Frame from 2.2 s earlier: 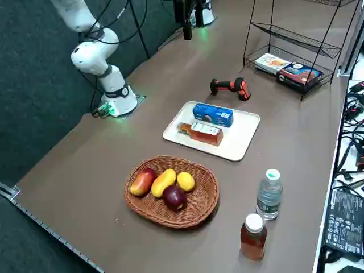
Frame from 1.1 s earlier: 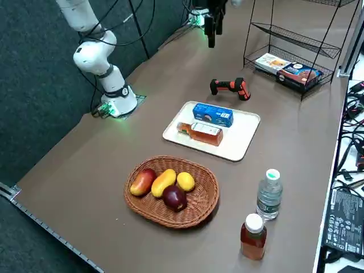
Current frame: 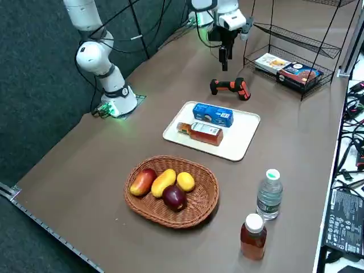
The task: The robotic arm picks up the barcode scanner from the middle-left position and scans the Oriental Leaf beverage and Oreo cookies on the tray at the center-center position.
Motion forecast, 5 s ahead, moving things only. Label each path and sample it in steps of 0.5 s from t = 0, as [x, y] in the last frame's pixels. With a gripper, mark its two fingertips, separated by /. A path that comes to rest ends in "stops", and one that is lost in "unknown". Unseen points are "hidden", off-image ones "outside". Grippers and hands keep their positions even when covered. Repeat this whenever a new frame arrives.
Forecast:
orange and black barcode scanner: [232, 88] [232, 88] [232, 88] [232, 88] [232, 88] [232, 87] [231, 86] [224, 80] [219, 85] [213, 90] [210, 94]
gripper: [197, 69]/[202, 58] [198, 75]/[203, 64] [197, 82]/[202, 71] [200, 91]/[205, 80] [201, 92]/[207, 82] [201, 92]/[205, 86] [201, 91]/[205, 86] [194, 85]/[199, 80] [184, 94]/[188, 88] [180, 98]/[184, 92] [179, 99]/[183, 93]

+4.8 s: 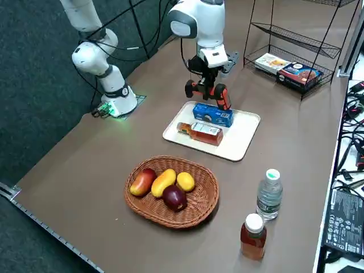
orange and black barcode scanner: [210, 93] [210, 94] [210, 95] [208, 100] [205, 105] [199, 113] [202, 110] [206, 106] [216, 95] [227, 85] [231, 86]
gripper: [179, 98]/[183, 92] [179, 99]/[183, 93] [179, 100]/[183, 94] [179, 103]/[183, 97] [175, 110]/[179, 104] [167, 118]/[172, 111] [167, 121]/[171, 114] [169, 119]/[174, 112] [186, 100]/[189, 93] [198, 89]/[201, 83] [202, 89]/[204, 83]

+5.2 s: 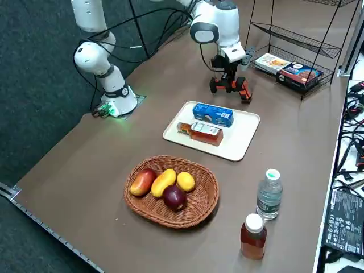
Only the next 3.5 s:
gripper: [202, 91]/[205, 85] [201, 97]/[204, 92] [200, 99]/[204, 90] [199, 95]/[206, 83] [201, 74]/[209, 62] [190, 47]/[199, 35] [174, 40]/[186, 28] [167, 41]/[180, 29]

